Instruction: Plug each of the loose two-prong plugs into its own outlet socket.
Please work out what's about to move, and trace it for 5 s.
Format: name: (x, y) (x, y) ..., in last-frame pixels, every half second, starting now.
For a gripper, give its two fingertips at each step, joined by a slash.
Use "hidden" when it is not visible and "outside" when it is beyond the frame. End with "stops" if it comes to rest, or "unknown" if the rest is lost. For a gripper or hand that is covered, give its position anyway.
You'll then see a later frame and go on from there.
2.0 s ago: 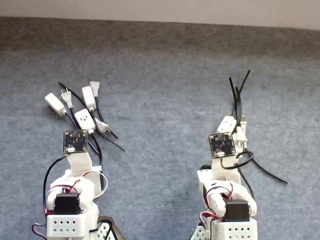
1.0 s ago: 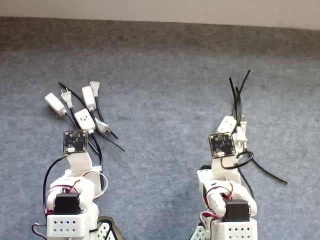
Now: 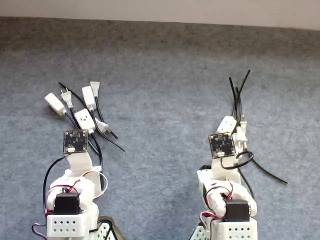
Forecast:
left gripper: (80, 147)/(84, 147) (80, 147)/(84, 147) (80, 147)/(84, 147) (80, 147)/(84, 147) (80, 147)/(84, 147) (80, 147)/(84, 147) (58, 142)/(62, 140) (35, 136)/(40, 134) outside outside (13, 106)/(30, 100)

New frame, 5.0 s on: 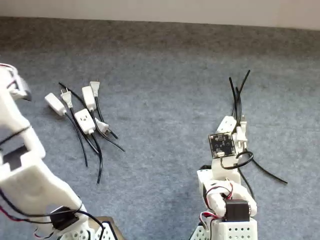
white socket with black cord: (61, 112) (61, 112) (56, 110) (53, 109) (52, 110) (47, 105) (37, 92) (71, 108) (129, 141) (146, 150) (153, 151)
left gripper: (13, 106)/(30, 100) (40, 109)/(57, 101) (43, 106)/(58, 100) (44, 104)/(58, 98) (43, 105)/(57, 100) (40, 100)/(54, 100) (36, 81)/(49, 86) (76, 94)/(87, 102) (133, 130)/(141, 142) (149, 138)/(157, 151) (156, 140)/(165, 152)
right gripper: (216, 151)/(220, 151) (216, 151)/(220, 151) (216, 151)/(220, 151) (216, 151)/(220, 151) (216, 151)/(220, 151) (216, 151)/(220, 151) (216, 151)/(220, 151) (213, 152)/(217, 151) (220, 152)/(224, 152) (223, 152)/(227, 152) (225, 152)/(229, 152)

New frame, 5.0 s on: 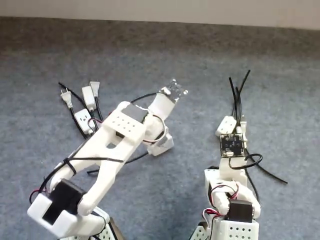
white socket with black cord: (153, 151) (153, 151) (158, 166) (158, 166) (158, 166) (158, 166) (157, 164) (157, 160) (157, 160) (157, 160) (152, 152)
left gripper: (156, 140)/(165, 152) (138, 133)/(146, 146) (151, 144)/(159, 157) (112, 113)/(128, 116) (105, 104)/(124, 105) (98, 105)/(116, 103) (86, 105)/(102, 98) (83, 104)/(99, 96) stops
right gripper: (225, 152)/(229, 152) (225, 152)/(229, 152) (225, 152)/(229, 152) (228, 142)/(233, 142) (212, 155)/(221, 149) (181, 185)/(191, 170) (176, 172)/(187, 159) (182, 149)/(194, 140) (176, 151)/(186, 139) (172, 166)/(181, 152) (169, 148)/(179, 137)

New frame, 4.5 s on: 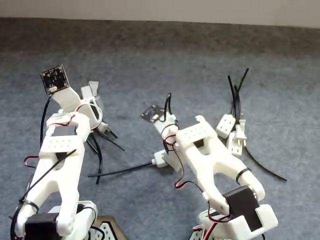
white socket with black cord: (157, 160) (152, 152) (151, 148) stops
white socket with black cord: (229, 121) (229, 121) (229, 121) (228, 121) (227, 121) (227, 121) (227, 121) (227, 121) (227, 121) (224, 121) (220, 121)
white socket with black cord: (235, 139) (235, 139) (235, 139) (235, 139) (235, 139) (235, 139) (235, 139) (235, 139) (235, 138) (232, 138) (226, 139)
white plug with black cord: (239, 122) (239, 122) (239, 122) (239, 122) (238, 121) (237, 118) (234, 114) (234, 114) (233, 113) (228, 107) (223, 98)
right gripper: (172, 166)/(181, 152) (169, 148)/(179, 137) (204, 123)/(216, 116) (232, 121)/(245, 118) (234, 128)/(246, 125) (227, 114)/(237, 111) (216, 91)/(225, 88) (221, 108)/(232, 101) (231, 128)/(240, 122) (228, 126)/(234, 121) (221, 118)/(228, 113)

